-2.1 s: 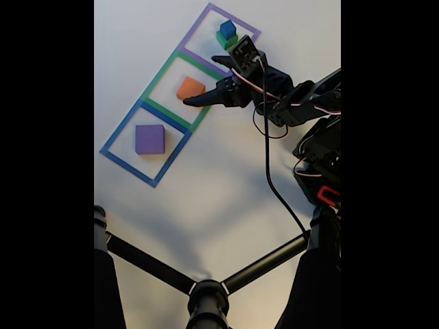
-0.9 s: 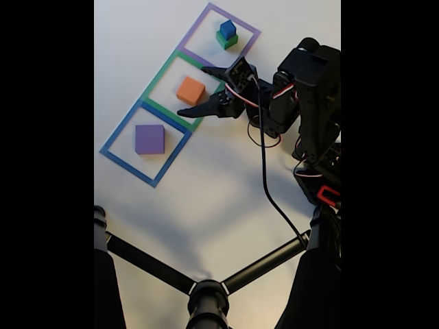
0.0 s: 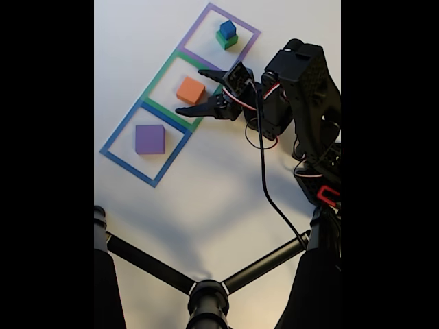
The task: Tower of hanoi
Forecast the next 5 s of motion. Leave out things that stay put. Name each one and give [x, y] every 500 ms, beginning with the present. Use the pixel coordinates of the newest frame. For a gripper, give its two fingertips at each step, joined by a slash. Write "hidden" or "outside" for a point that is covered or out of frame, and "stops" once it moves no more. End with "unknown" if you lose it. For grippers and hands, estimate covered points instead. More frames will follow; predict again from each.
orange cube: [191, 91] [191, 91] [191, 89] [191, 87] [183, 87] [174, 71] [196, 58] [211, 76] [191, 100] [167, 120] [161, 127]
black robot gripper: [176, 110]/[198, 71] [176, 107]/[196, 73] [178, 101]/[196, 75] [179, 97]/[195, 76] [172, 97]/[187, 75] [163, 83]/[179, 59] [186, 74]/[204, 46] [202, 93]/[218, 60] [182, 116]/[195, 84] [158, 135]/[168, 105] [154, 140]/[162, 113]

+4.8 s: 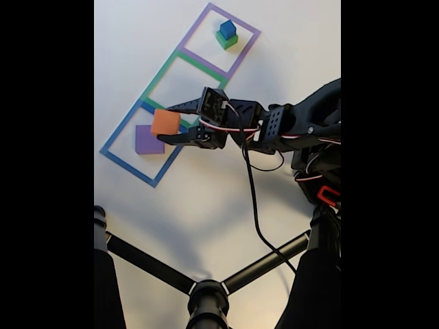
orange cube: [165, 123] [156, 132] [152, 134] [146, 136] stops
black robot gripper: [157, 137]/[166, 109] [148, 145]/[156, 118] [145, 147]/[152, 120] [138, 148]/[145, 121] [139, 151]/[145, 122] [135, 157]/[142, 119] [122, 126]/[128, 94] [159, 60]/[165, 48] [233, 16]/[250, 10] [270, 2]/[305, 0] [259, 9]/[297, 0]

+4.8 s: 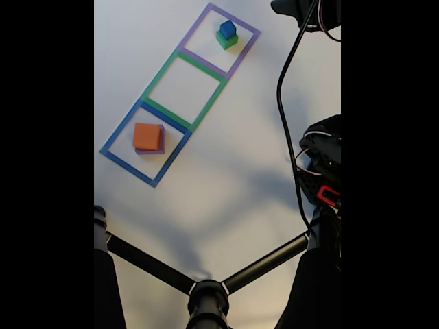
black robot gripper: [271, 5]/[309, 0] [240, 16]/[279, 0] [221, 27]/[260, 4] [217, 40]/[257, 14] [207, 43]/[246, 16] [200, 45]/[237, 17] [200, 43]/[235, 17] [204, 41]/[233, 21] [209, 34]/[230, 21] [214, 30]/[230, 21] [215, 25]/[228, 18]

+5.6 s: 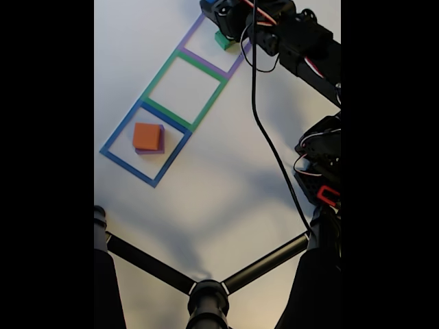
small blue cube: [210, 1] [250, 19] [248, 42] [221, 55] [200, 67] [196, 76] [193, 84] [191, 88] stops
black robot gripper: [201, 3]/[213, 0] [240, 25]/[252, 10] [237, 51]/[250, 33] [211, 61]/[223, 46] [190, 71]/[201, 58] [185, 82]/[198, 66] [180, 92]/[195, 75] [180, 79]/[193, 64] [183, 50]/[192, 39] [236, 27]/[248, 14] [267, 29]/[298, 2]

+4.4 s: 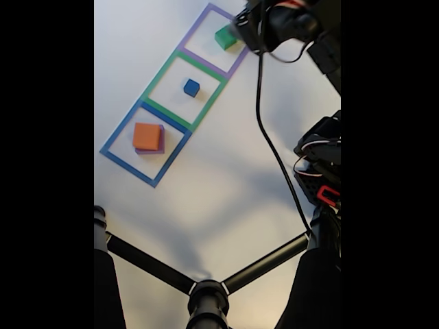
green cube: [226, 38] [226, 38] [226, 38] [226, 38] [226, 38] [226, 38] [226, 38] [226, 37] [227, 37] [227, 36] [223, 27]
black robot gripper: [230, 26]/[237, 16] [261, 29]/[288, 5] [259, 34]/[296, 5] [235, 41]/[275, 14] [214, 48]/[256, 21] [204, 52]/[243, 24] [201, 50]/[235, 25] [203, 45]/[232, 25] [208, 42]/[232, 26] [212, 38]/[232, 27] [210, 32]/[229, 19]

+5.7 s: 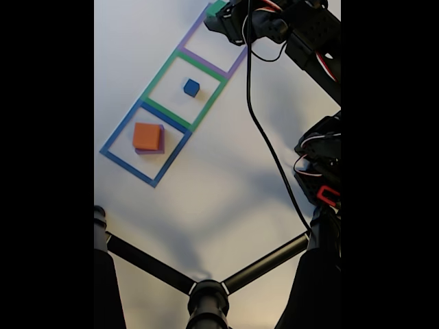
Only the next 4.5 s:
green cube: [217, 11] [205, 41] [194, 72] [181, 99] [164, 115] [150, 129] [145, 131] stops
black robot gripper: [204, 21]/[223, 4] [194, 54]/[211, 32] [184, 86]/[198, 59] [173, 115]/[185, 85] [154, 129]/[164, 102] [138, 140]/[147, 116] [133, 142]/[142, 118] [133, 146]/[141, 118] [132, 130]/[138, 106] [130, 108]/[134, 90]

